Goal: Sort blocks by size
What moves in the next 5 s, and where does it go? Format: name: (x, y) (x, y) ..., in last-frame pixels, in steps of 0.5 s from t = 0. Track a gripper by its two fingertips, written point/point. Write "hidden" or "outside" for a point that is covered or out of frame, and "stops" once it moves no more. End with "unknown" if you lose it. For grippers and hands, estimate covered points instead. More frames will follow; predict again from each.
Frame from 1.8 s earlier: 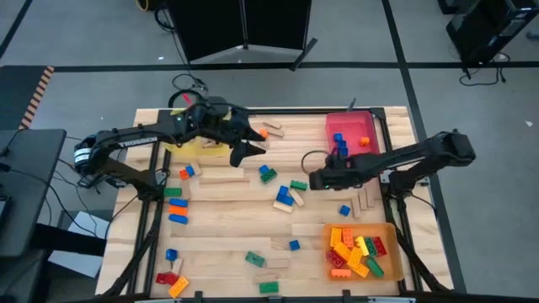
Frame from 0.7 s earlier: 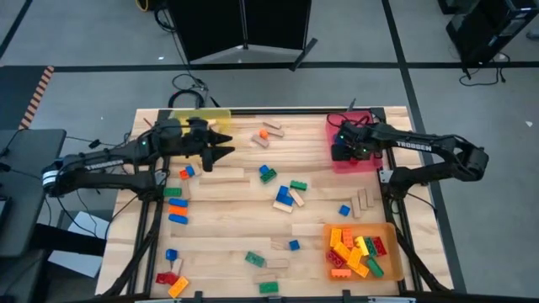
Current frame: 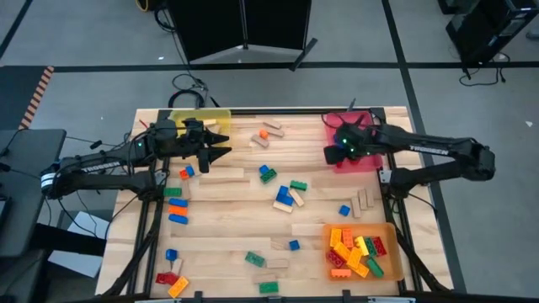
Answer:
plain wooden block: (296, 197) (296, 197) hidden hidden hidden hidden hidden hidden (289, 137) stops
robot's left gripper: (229, 139)/(232, 149) (229, 139)/(232, 149) (230, 139)/(232, 149) (230, 139)/(232, 149) (230, 139)/(232, 149) (229, 136)/(232, 145) (245, 132)/(245, 142) (277, 125)/(277, 139) (295, 131)/(294, 144) (295, 133)/(294, 140) (294, 128)/(294, 134)
robot's right gripper: (332, 158)/(342, 156) (307, 188)/(316, 183) (298, 208)/(308, 201) (297, 206)/(306, 200) (298, 202)/(303, 199) (297, 196)/(301, 192) (293, 166)/(296, 162) (291, 148)/(294, 142) stops

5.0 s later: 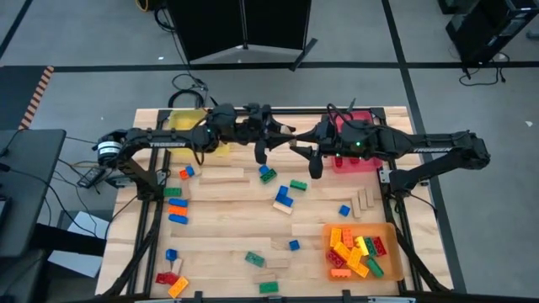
plain wooden block: (289, 136) (262, 108) hidden (195, 132) (195, 131) (196, 133) (197, 134) (196, 134) hidden hidden (196, 134)
robot's left gripper: (294, 128)/(294, 134) (268, 105)/(271, 108) (212, 107)/(216, 109) (193, 122)/(198, 122) (195, 128)/(201, 128) (197, 130)/(203, 131) (197, 125)/(206, 125) (201, 111)/(209, 113) (212, 119)/(217, 126) (220, 142)/(223, 148) (220, 143)/(223, 149)
robot's right gripper: (290, 149)/(293, 139) (297, 156)/(302, 144) (294, 156)/(300, 145) (291, 145)/(299, 135) (292, 143)/(300, 134) (292, 143)/(299, 135) (293, 144)/(300, 136) (300, 155)/(308, 146) (294, 176)/(300, 160) (298, 190)/(301, 177) (299, 192)/(300, 184)

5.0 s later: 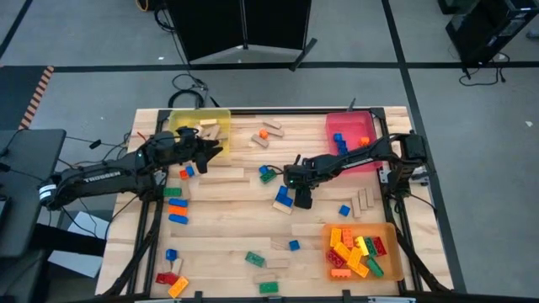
long green brick: hidden hidden (339, 220) (344, 232) (345, 240) stops
robot's left gripper: (220, 143)/(223, 149) (220, 142)/(224, 150) (222, 149)/(223, 156) (221, 161)/(222, 169) (211, 161)/(214, 169) (185, 177)/(191, 182) (184, 197)/(190, 203) (181, 188)/(192, 198) (181, 186)/(194, 193) (192, 190)/(203, 194) (211, 192)/(214, 193)
robot's right gripper: (299, 192)/(300, 184) (304, 181)/(306, 177) (329, 207)/(334, 205) (347, 246)/(352, 245) (348, 255)/(362, 247) (352, 232)/(361, 224) (352, 226)/(361, 218) (348, 228)/(355, 221) (342, 229)/(349, 222) stops

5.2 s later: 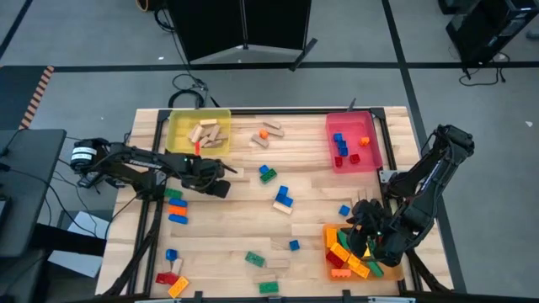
robot's left gripper: (215, 193)/(216, 193) (235, 197)/(237, 198) (238, 194)/(240, 201) (220, 187)/(216, 198) (210, 180)/(204, 190) (214, 189)/(208, 199) (217, 176)/(213, 186) (214, 175)/(210, 186) (212, 195)/(207, 205) (213, 193)/(207, 203) (215, 189)/(209, 199)
robot's right gripper: (341, 229)/(347, 221) (342, 230)/(346, 220) (335, 223)/(342, 215) (320, 207)/(327, 202) (309, 199)/(316, 193) (309, 201)/(316, 195) stops

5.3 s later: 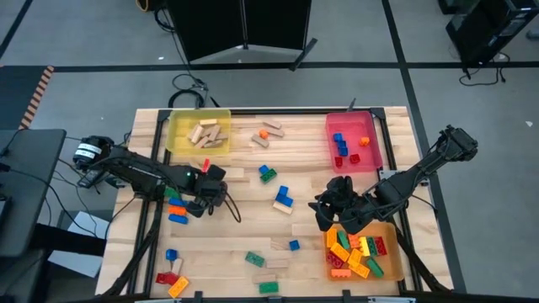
plain wooden block: (187, 189) (188, 188) (191, 184) (193, 155) (194, 132) (193, 133) (193, 134) hidden hidden hidden hidden
robot's left gripper: (218, 188)/(212, 198) (216, 188)/(211, 197) (216, 184)/(214, 189) (216, 144)/(216, 149) (208, 131)/(210, 135) (204, 124)/(213, 137) (209, 111)/(219, 124) (210, 129)/(220, 141) (211, 134)/(222, 145) stops
robot's right gripper: (309, 204)/(315, 197) (309, 204)/(315, 198) (308, 205)/(314, 198) (307, 205)/(313, 199) (305, 199)/(311, 194) (301, 187)/(308, 183) (286, 137)/(293, 134) (263, 107)/(271, 100) (260, 120)/(268, 112) (262, 138)/(270, 130) (261, 138)/(266, 132)

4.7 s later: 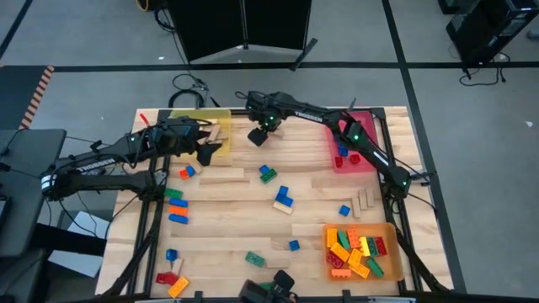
robot's right gripper: (261, 138)/(268, 131) (263, 138)/(268, 133) (263, 140)/(267, 135) (263, 137)/(265, 133) (267, 136)/(270, 133) (282, 110)/(285, 106) (336, 111)/(340, 109) (348, 135)/(353, 135) (346, 136)/(354, 135) (341, 133)/(346, 132) (325, 131)/(325, 131)

